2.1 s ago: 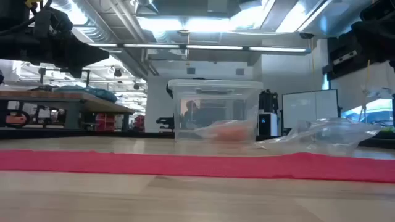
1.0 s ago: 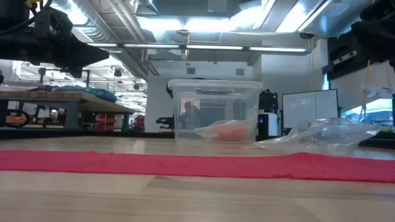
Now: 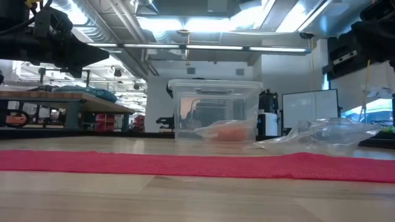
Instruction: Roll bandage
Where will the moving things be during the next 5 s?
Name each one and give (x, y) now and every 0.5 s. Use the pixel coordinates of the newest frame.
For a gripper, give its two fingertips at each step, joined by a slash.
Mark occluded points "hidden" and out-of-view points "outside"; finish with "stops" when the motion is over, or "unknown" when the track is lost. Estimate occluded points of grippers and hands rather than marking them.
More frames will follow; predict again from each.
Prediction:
robot's left gripper: (109, 59)/(109, 59) (109, 59)/(109, 59) (109, 59)/(109, 58) (110, 46)/(110, 46) (125, 9)/(125, 9) (79, 28)/(79, 28) outside outside outside outside outside
robot's right gripper: (356, 29)/(355, 30) (356, 29)/(355, 30) (356, 29)/(355, 30) (356, 29)/(355, 30) (338, 38)/(337, 38) (334, 40)/(333, 40) stops

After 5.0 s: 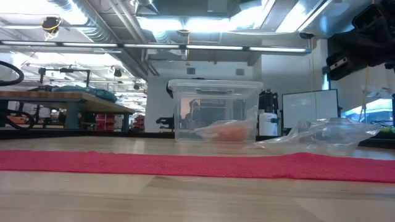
red bandage: (204, 166) (201, 166) (197, 166) (176, 163) (114, 155) (166, 154) (204, 146) (211, 134) (218, 127) (239, 118) (260, 110)
robot's left gripper: outside outside outside outside (49, 22)/(49, 18) (123, 10)/(123, 6) (160, 11)/(161, 7) (163, 15)/(165, 11) (185, 15)/(187, 10) (211, 2)/outside outside
robot's right gripper: (334, 41)/(333, 42) (334, 41)/(333, 42) (334, 41)/(333, 42) (334, 41)/(333, 42) (334, 41)/(333, 42) (334, 41)/(333, 42) (334, 41)/(333, 42) (334, 41)/(333, 42) (334, 41)/(333, 42) (328, 25)/(327, 26) outside

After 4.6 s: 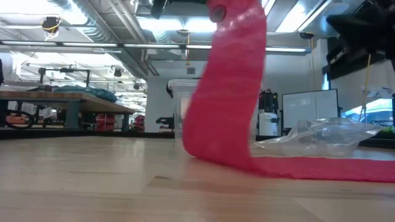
red bandage: (244, 116) (264, 109) (279, 110) (278, 109) (276, 106) (277, 106) (275, 106) (278, 104) (281, 103) (288, 100) (301, 94)
robot's right gripper: (328, 17)/(327, 17) outside outside outside outside outside outside outside outside outside outside

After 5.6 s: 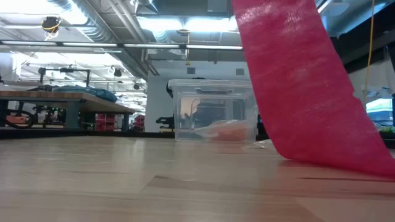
red bandage: (314, 93) (335, 93) (343, 90) (312, 115) (281, 140) stops
robot's left gripper: outside outside outside outside (164, 41)/(166, 38) (154, 123)/(154, 122) (168, 125)/(170, 123) (176, 130)/(179, 127) (167, 83)/(168, 83) (155, 124)/(159, 117) (173, 155)/(179, 156)
robot's right gripper: outside outside outside outside (270, 13)/(268, 24) (272, 43)/(269, 48) (279, 55)/(274, 58) (277, 58)/(273, 58) (295, 47)/(287, 50) (300, 35)/(290, 41) (280, 54)/(272, 55)

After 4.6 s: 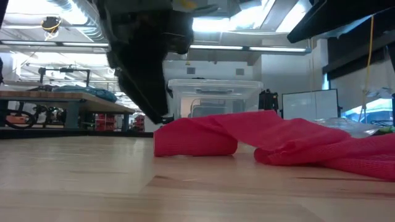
red bandage: (283, 140) (284, 138) (289, 127) (288, 109) (287, 91) (288, 89) (294, 91) (301, 94) (312, 95) (340, 89) (360, 84)
robot's left gripper: (163, 126)/(167, 121) (173, 156)/(179, 157) (166, 83)/(167, 83) outside outside outside outside outside outside stops
robot's right gripper: (300, 36)/(289, 41) (281, 56)/(272, 57) outside outside outside outside outside outside outside outside outside

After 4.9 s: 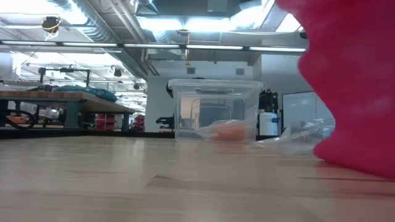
red bandage: (356, 88) (376, 71) (347, 81) (290, 90) (245, 98) (233, 100) (240, 101) (260, 96) (269, 96) (274, 98) (274, 99)
robot's left gripper: outside outside outside outside outside/(149, 1) outside (162, 15)/(162, 17) outside outside outside outside
robot's right gripper: outside outside outside outside/(263, 4) outside outside outside outside outside outside outside

